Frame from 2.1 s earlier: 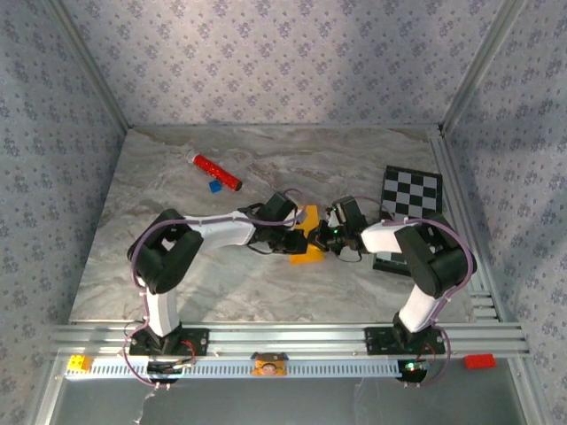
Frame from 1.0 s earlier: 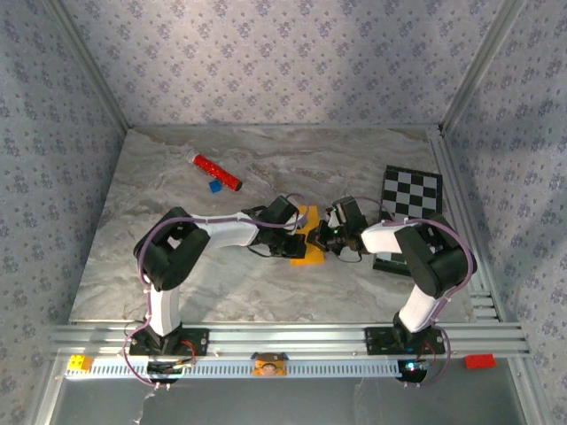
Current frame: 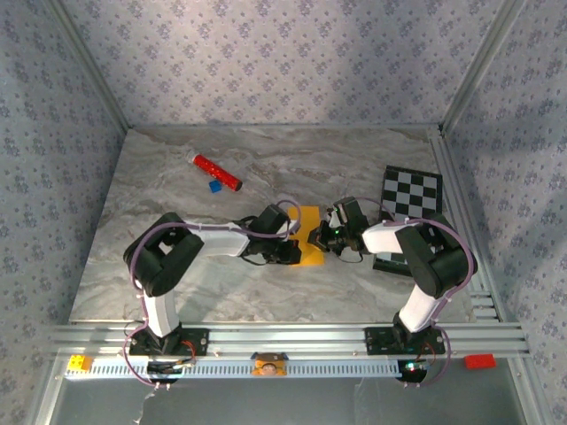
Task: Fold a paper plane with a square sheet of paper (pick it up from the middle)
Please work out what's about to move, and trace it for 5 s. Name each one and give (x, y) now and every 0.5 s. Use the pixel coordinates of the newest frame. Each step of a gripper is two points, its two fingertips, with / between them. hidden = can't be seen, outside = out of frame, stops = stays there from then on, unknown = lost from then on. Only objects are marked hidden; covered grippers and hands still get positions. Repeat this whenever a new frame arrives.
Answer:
robot's left gripper: (299, 261)/(299, 261) (294, 266)/(294, 266) (304, 251)/(304, 251) (299, 257)/(299, 257) (298, 260)/(298, 260) (298, 261)/(298, 261) (298, 261)/(298, 261) (298, 262)/(298, 262) (300, 260)/(300, 260) (311, 252)/(311, 252) (298, 263)/(299, 263)
robot's right gripper: (308, 242)/(309, 242) (309, 242)/(309, 242) (309, 242)/(309, 242) (309, 241)/(309, 242) (308, 238)/(309, 238) (304, 248)/(304, 248) (322, 235)/(322, 235) (313, 237)/(313, 237) (315, 242)/(315, 242) stops

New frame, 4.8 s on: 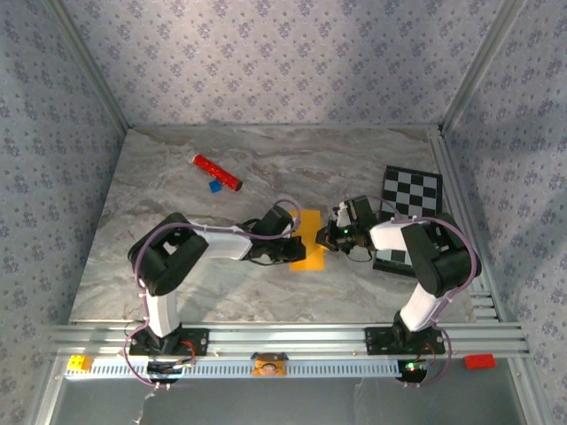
robot's left gripper: (304, 257)/(305, 257) (291, 269)/(292, 269) (303, 248)/(303, 248) (298, 261)/(298, 261) (299, 261)/(299, 261) (300, 261)/(300, 261) (296, 261)/(298, 261) (298, 238)/(300, 238) (295, 249)/(295, 249) stops
robot's right gripper: (315, 242)/(316, 242) (315, 242)/(316, 242) (315, 242)/(316, 242) (312, 238)/(313, 239) (305, 254)/(306, 254) (318, 239)/(318, 239) (322, 229)/(323, 229) (323, 249)/(327, 251) (320, 262)/(326, 265) (318, 265)/(324, 268) (309, 250)/(318, 255)

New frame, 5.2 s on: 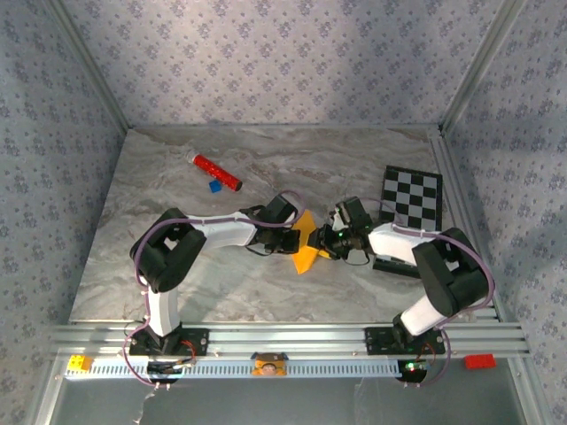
orange sheet of paper: (305, 243) (305, 243) (306, 243) (306, 243) (308, 236) (311, 226) hidden hidden hidden (286, 243) (287, 243)
robot's left gripper: (296, 250)/(296, 250) (296, 250)/(296, 250) (296, 250)/(296, 250) (296, 250)/(296, 250) (287, 247)/(293, 248) (244, 232)/(255, 231) (216, 230)/(229, 226) (198, 233)/(211, 227) (204, 235)/(217, 229) (238, 243)/(249, 238) (260, 243)/(271, 240)
robot's right gripper: (308, 245)/(317, 251) (308, 239)/(315, 244) (308, 237)/(315, 241) (311, 240)/(314, 242) (314, 239)/(315, 239) (321, 219)/(321, 219) (332, 222)/(332, 222) (294, 241)/(295, 240) (270, 245)/(281, 242) (292, 232)/(296, 233) (296, 242)/(297, 242)

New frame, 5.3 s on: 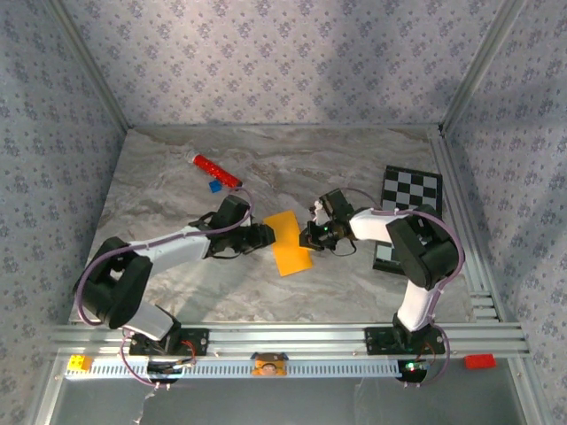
robot's left gripper: (264, 244)/(274, 240) (267, 247)/(276, 242) (269, 249)/(276, 245) (270, 249)/(275, 246) (270, 249)/(275, 246) (271, 249)/(274, 246) (272, 248)/(276, 246) (273, 247)/(278, 244) (275, 240)/(281, 237) stops
robot's right gripper: (300, 246)/(301, 246) (299, 245)/(299, 246) (299, 245)/(299, 245) (299, 245)/(299, 245) (299, 245)/(299, 245) (299, 245)/(299, 245) (298, 245)/(299, 245) (299, 244)/(299, 245) (299, 244)/(299, 245) (298, 243)/(300, 245) (303, 231)/(313, 233)

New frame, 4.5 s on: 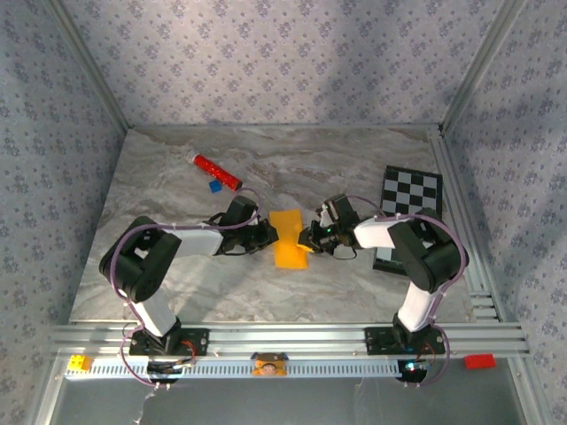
orange sheet of paper: (289, 239) (285, 242) (284, 244) (283, 245) (283, 245) (283, 244) (283, 243) (283, 242) (280, 246) stops
robot's left gripper: (277, 239)/(278, 238) (275, 239)/(275, 239) (272, 244)/(273, 243) (272, 244)/(273, 243) (272, 244)/(273, 243) (272, 242)/(273, 242) (272, 242)/(273, 241) (257, 234)/(268, 227) (271, 218)/(276, 215) (278, 231)/(280, 230) (279, 232)/(281, 231)
robot's right gripper: (298, 243)/(300, 245) (303, 231)/(313, 233) (280, 269)/(288, 257) (270, 276)/(278, 263) (273, 270)/(278, 263) (276, 266)/(277, 265) (277, 265)/(277, 264) (281, 260)/(281, 260) (273, 260)/(273, 260) (275, 259)/(275, 259) (284, 259)/(284, 259)

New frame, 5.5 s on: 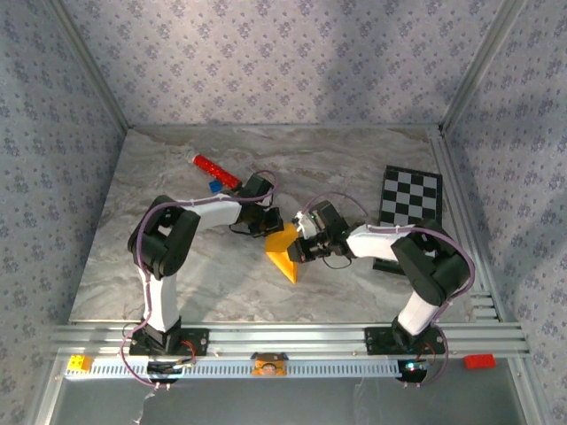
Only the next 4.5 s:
robot's left gripper: (279, 232)/(281, 231) (280, 232)/(281, 231) (280, 232)/(281, 231) (280, 232)/(281, 231) (278, 225)/(284, 223) (271, 224)/(273, 223) (279, 247)/(279, 247) (282, 254)/(282, 254) (278, 258)/(278, 258) (278, 258)/(279, 258)

